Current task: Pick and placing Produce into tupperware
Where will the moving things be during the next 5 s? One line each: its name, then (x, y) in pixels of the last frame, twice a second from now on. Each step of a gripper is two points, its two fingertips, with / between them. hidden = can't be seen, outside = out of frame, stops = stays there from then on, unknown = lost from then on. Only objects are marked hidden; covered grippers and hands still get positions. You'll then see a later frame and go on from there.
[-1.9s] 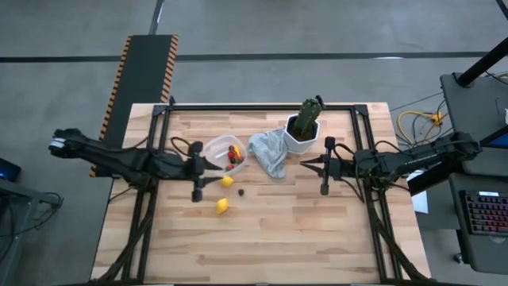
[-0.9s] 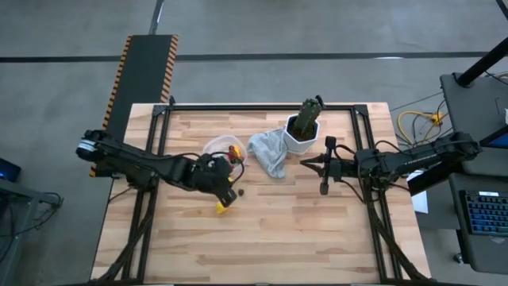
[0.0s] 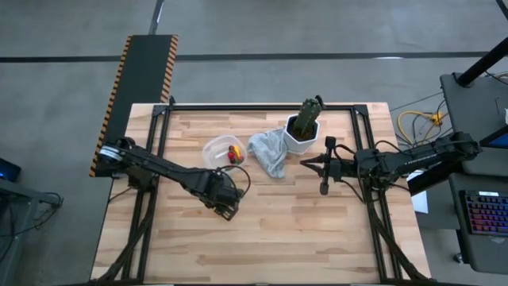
yellow lemon: (221, 206) (221, 206) (221, 206) (221, 206) (221, 207) (221, 207) (222, 206) (224, 195) (222, 164) (220, 156) (219, 157)
robot's left gripper: (218, 204)/(222, 208) (216, 205)/(225, 212) (217, 203)/(227, 211) (220, 203)/(230, 210) (220, 203)/(230, 210) (221, 204)/(228, 210) (222, 205)/(228, 211) (225, 190)/(231, 197) (226, 158)/(231, 165) (220, 149)/(226, 155) (218, 152)/(224, 158)

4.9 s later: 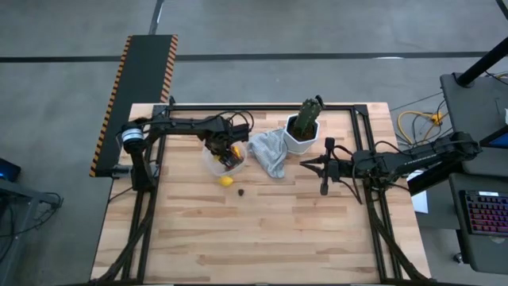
yellow lemon: (219, 156) (219, 160) (219, 164) (217, 167) hidden hidden (217, 167) (217, 167) hidden (217, 167) (217, 167)
robot's left gripper: (218, 151)/(224, 158) (219, 156)/(225, 162) (221, 153)/(228, 162) (224, 153)/(231, 163) (228, 171)/(230, 184) (228, 174)/(228, 187) (231, 179)/(230, 192) (231, 179)/(229, 192) (223, 183)/(223, 196) (219, 188)/(219, 201) (217, 187)/(216, 200)

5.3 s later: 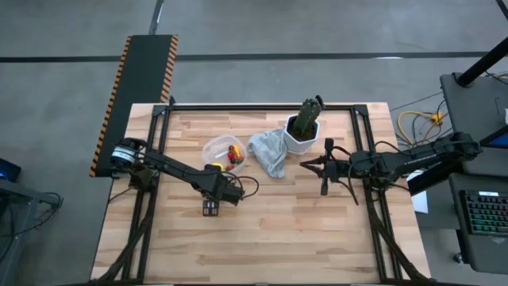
robot's left gripper: (216, 187)/(215, 200) (219, 188)/(218, 199) (218, 189)/(217, 198) (229, 178)/(228, 188) (229, 153)/(228, 163) (224, 150)/(223, 159) (222, 152)/(221, 161) (222, 151)/(222, 161) (223, 151)/(223, 161) (221, 150)/(221, 163) (227, 152)/(225, 166)

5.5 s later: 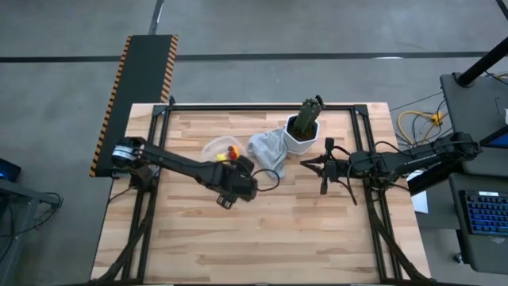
robot's left gripper: (248, 174)/(241, 187) (245, 181)/(236, 192) (246, 185)/(236, 196) (249, 187)/(239, 197) (249, 190)/(239, 196) (249, 186)/(239, 191) (250, 188)/(240, 193) (250, 189)/(240, 193) (246, 191)/(242, 193) (247, 189)/(244, 190) (252, 183)/(249, 184)

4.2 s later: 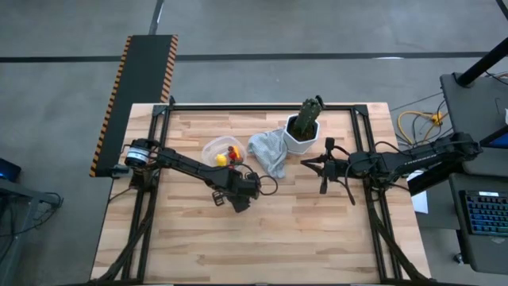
robot's left gripper: (246, 191)/(243, 192) (251, 185)/(248, 187) (254, 180)/(252, 182) (242, 168)/(240, 171) (225, 155)/(224, 159) (217, 157)/(216, 160) (217, 155)/(215, 162) (239, 150)/(239, 159) (252, 147)/(252, 148) (203, 139)/(203, 139) (182, 140)/(182, 140)
robot's right gripper: (300, 162)/(300, 162) (300, 162)/(300, 162) (300, 162)/(300, 162) (300, 162)/(300, 162) (300, 162)/(300, 162) (300, 162)/(300, 162) (300, 162)/(300, 162) (300, 162)/(300, 162) (300, 156)/(300, 156) (322, 150)/(322, 150) (336, 168)/(336, 168)

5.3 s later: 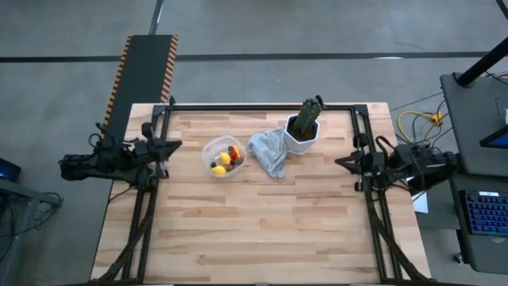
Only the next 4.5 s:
robot's left gripper: (182, 142)/(182, 142) (184, 144)/(184, 144) (183, 143)/(183, 143) (193, 160)/(193, 160) (199, 169)/(199, 169) stops
robot's right gripper: (334, 162)/(334, 162) (327, 153)/(327, 153) (321, 162)/(321, 162) stops

